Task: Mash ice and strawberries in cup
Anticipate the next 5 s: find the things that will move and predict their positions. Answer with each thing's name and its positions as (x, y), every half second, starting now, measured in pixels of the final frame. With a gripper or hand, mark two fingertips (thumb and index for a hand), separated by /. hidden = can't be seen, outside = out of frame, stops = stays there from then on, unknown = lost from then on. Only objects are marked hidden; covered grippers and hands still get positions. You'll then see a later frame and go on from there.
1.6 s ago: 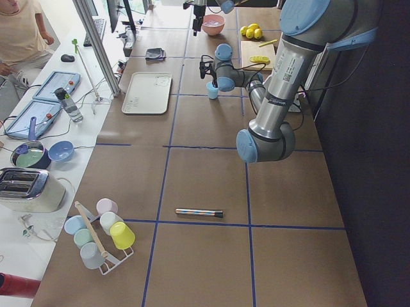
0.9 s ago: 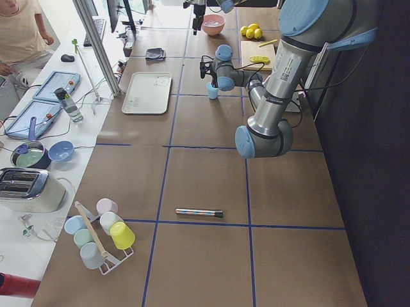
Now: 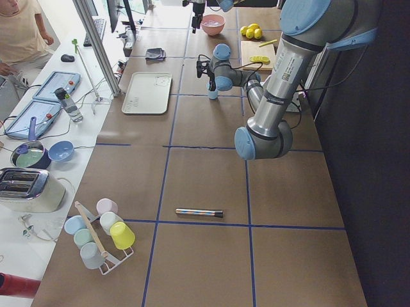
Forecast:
steel muddler with black tip: (199, 212) (199, 212) (199, 212) (199, 212) (199, 212) (199, 212) (199, 212) (199, 212) (199, 211) (196, 186) (193, 161)
hand on the left: (12, 69)/(13, 74) (12, 69)/(13, 74) (12, 69)/(13, 74) (12, 69)/(12, 74) (13, 71)/(13, 75) (19, 77)/(18, 81) (26, 84)/(24, 87) (30, 86)/(28, 90) (32, 85)/(31, 88) (37, 77)/(38, 80) (43, 69)/(45, 72)
robot's left gripper: (210, 89)/(210, 77) (205, 108)/(206, 95) (197, 149)/(201, 136) (193, 197)/(197, 181) (190, 215)/(193, 198) (187, 217)/(189, 199) (186, 218)/(188, 201) (187, 218)/(189, 202) (189, 219)/(190, 205) (189, 214)/(189, 208) (183, 170)/(184, 165)
robot's right gripper: (194, 33)/(199, 29) (194, 28)/(198, 23) (194, 21)/(196, 16) (192, 17)/(194, 12) stops

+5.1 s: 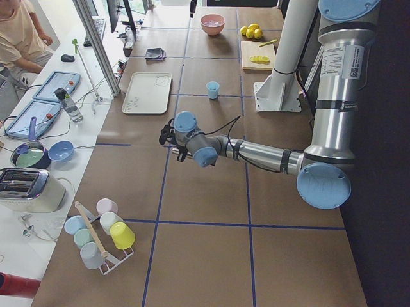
steel muddler with black tip: (193, 156) (201, 101) (207, 62) (207, 61) (208, 63) (210, 67) (210, 70) (211, 73) (206, 71) (197, 67) (191, 77)
robot's left gripper: (184, 157)/(186, 152) (198, 94)/(201, 90) (200, 60)/(204, 58) (201, 53)/(205, 51) (204, 56)/(208, 54) (205, 62)/(209, 60) (205, 67)/(209, 65) (207, 68)/(210, 66) (204, 60)/(208, 58) (194, 53)/(198, 51) (183, 64)/(186, 62)

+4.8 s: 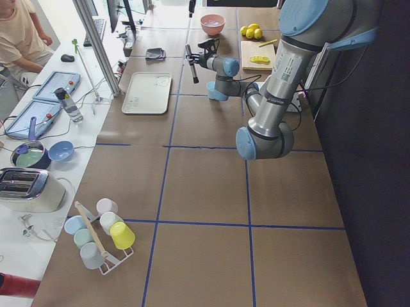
steel muddler with black tip: (192, 64) (188, 99) (183, 134) (181, 167) (194, 193) (198, 203) (199, 206) (199, 207) stops
hand on the right: (44, 41)/(47, 45) (44, 41)/(47, 45) (44, 41)/(47, 45) (45, 41)/(48, 45) (52, 43)/(54, 47) stops
robot's left gripper: (187, 56)/(191, 55) (175, 83)/(179, 82) (162, 124)/(166, 121) (172, 170)/(174, 166) (185, 198)/(186, 193) (188, 207)/(189, 202) (188, 209)/(189, 204) (188, 211)/(189, 206) (188, 211)/(189, 206) (189, 212)/(189, 207) (187, 213)/(189, 200)

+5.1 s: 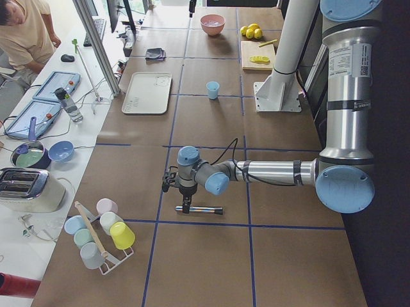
robot's left gripper: (187, 211)/(189, 197) (180, 201)/(184, 183) (179, 210)/(185, 189) (192, 207)/(195, 184) (195, 210)/(196, 187) (197, 213)/(199, 190) (198, 207)/(201, 185) (211, 205)/(214, 183) (203, 206)/(207, 183) (185, 199)/(189, 177) (181, 203)/(186, 182)
robot's right gripper: (191, 17)/(193, 12) (190, 9)/(192, 4) (197, 2)/outside (201, 1)/outside (203, 2)/outside (204, 1)/outside (201, 2)/outside (199, 2)/outside outside outside outside

